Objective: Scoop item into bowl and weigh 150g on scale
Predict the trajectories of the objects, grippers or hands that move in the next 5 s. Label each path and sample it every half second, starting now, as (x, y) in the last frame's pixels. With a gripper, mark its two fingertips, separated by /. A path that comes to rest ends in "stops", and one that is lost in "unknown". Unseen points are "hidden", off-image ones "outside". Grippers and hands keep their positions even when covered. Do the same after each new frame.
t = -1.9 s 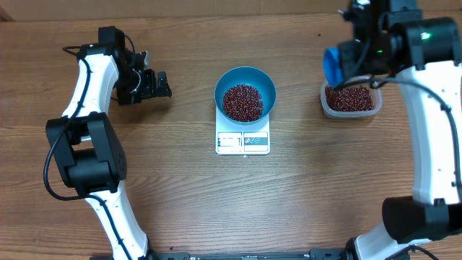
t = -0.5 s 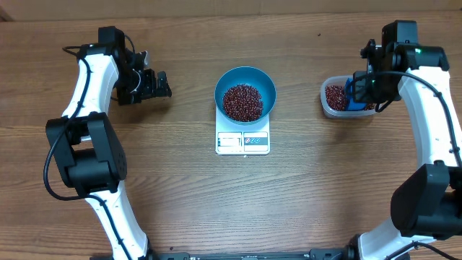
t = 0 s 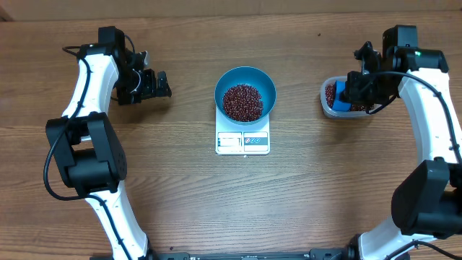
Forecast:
blue plastic scoop: (346, 95) (355, 94) (365, 92) (369, 83) (366, 72) (334, 57) (300, 66) (265, 75) (254, 75) (249, 72) (247, 70)
robot's right gripper: (342, 98)/(342, 98) (352, 93)/(352, 93) (374, 89)/(374, 89) (385, 77)/(385, 77) (385, 73)/(385, 73) (359, 56)/(359, 56) (297, 69)/(297, 69) (271, 80)/(271, 80) (263, 75)/(263, 75) stops

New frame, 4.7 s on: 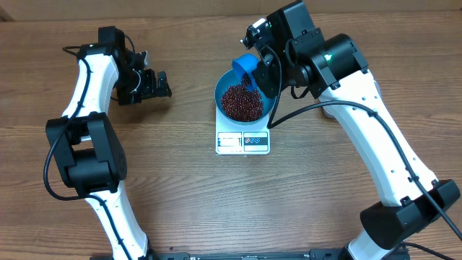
blue plastic scoop: (248, 71) (246, 69) (245, 67) (260, 67) (342, 74) (356, 90) (355, 94) (357, 92) (364, 91) (364, 93) (354, 95)
robot's right gripper: (261, 76)/(261, 76) (260, 76)/(260, 76) (258, 75)/(258, 75) (255, 75)/(255, 75) (345, 67)/(345, 67) (358, 88)/(358, 88) (339, 95)/(339, 95) (361, 86)/(361, 86) (374, 83)/(374, 83) (373, 85)/(373, 85) (349, 94)/(349, 94)

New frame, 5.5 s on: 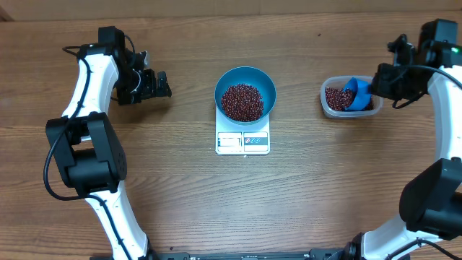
blue plastic scoop: (359, 93) (365, 84) (348, 72) (299, 70) (250, 68) (253, 68) (253, 67) (255, 63) (285, 61) (344, 78) (370, 90)
robot's right gripper: (371, 90)/(371, 90) (384, 83)/(384, 83) (372, 73)/(372, 73) (287, 73)/(287, 73) (267, 72)/(267, 72) (268, 75)/(268, 75) (268, 75)/(268, 75) (267, 73)/(267, 73) (305, 58)/(305, 58) (367, 78)/(367, 78) (374, 87)/(374, 87)

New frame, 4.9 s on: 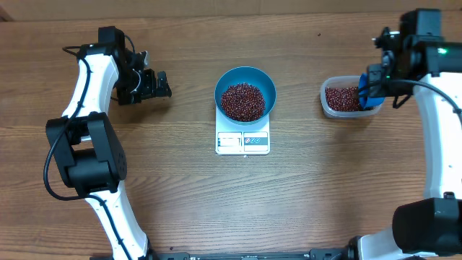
blue plastic scoop: (371, 91) (367, 86) (300, 61) (276, 48) (264, 63) (252, 78) (249, 83) (248, 86) (245, 90) (241, 87) (241, 82)
robot's right gripper: (376, 87)/(376, 87) (371, 83)/(371, 83) (312, 63)/(312, 63) (296, 53)/(296, 53) (285, 74)/(285, 74) (263, 82)/(263, 82) (263, 83)/(263, 83) (261, 87)/(261, 87) (259, 94)/(259, 94) (252, 86)/(252, 86) (256, 84)/(256, 84)

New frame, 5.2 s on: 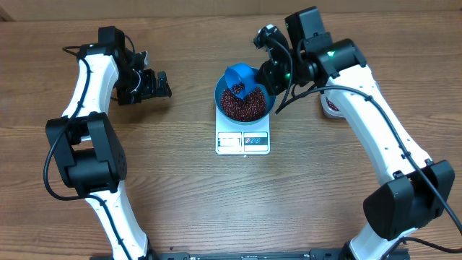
blue plastic scoop: (243, 79) (244, 79) (282, 66) (343, 74) (366, 83) (355, 74) (297, 50) (255, 68) (251, 77) (246, 87) (243, 91)
robot's right gripper: (259, 79)/(259, 79) (262, 77)/(262, 77) (295, 58)/(295, 58) (353, 73)/(353, 73) (379, 80)/(379, 80) (369, 71)/(369, 71) (297, 52)/(297, 52) (261, 79)/(261, 79) (259, 83)/(259, 83) (259, 89)/(259, 89) (255, 94)/(255, 94)

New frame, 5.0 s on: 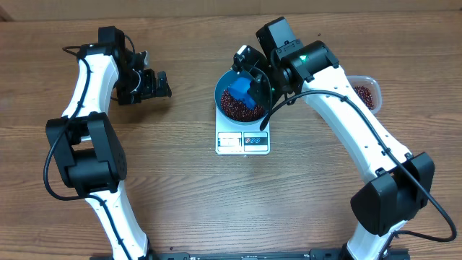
blue plastic scoop: (243, 91) (242, 95) (240, 95) (243, 89) (248, 84) (254, 80) (257, 75) (252, 74) stops
robot's right gripper: (255, 94)/(255, 94) (253, 98)/(253, 98) (256, 93)/(256, 92) (267, 83)/(267, 83) (265, 80)/(265, 80) (274, 67)/(274, 67) (271, 75)/(271, 75) (267, 74)/(267, 74) stops

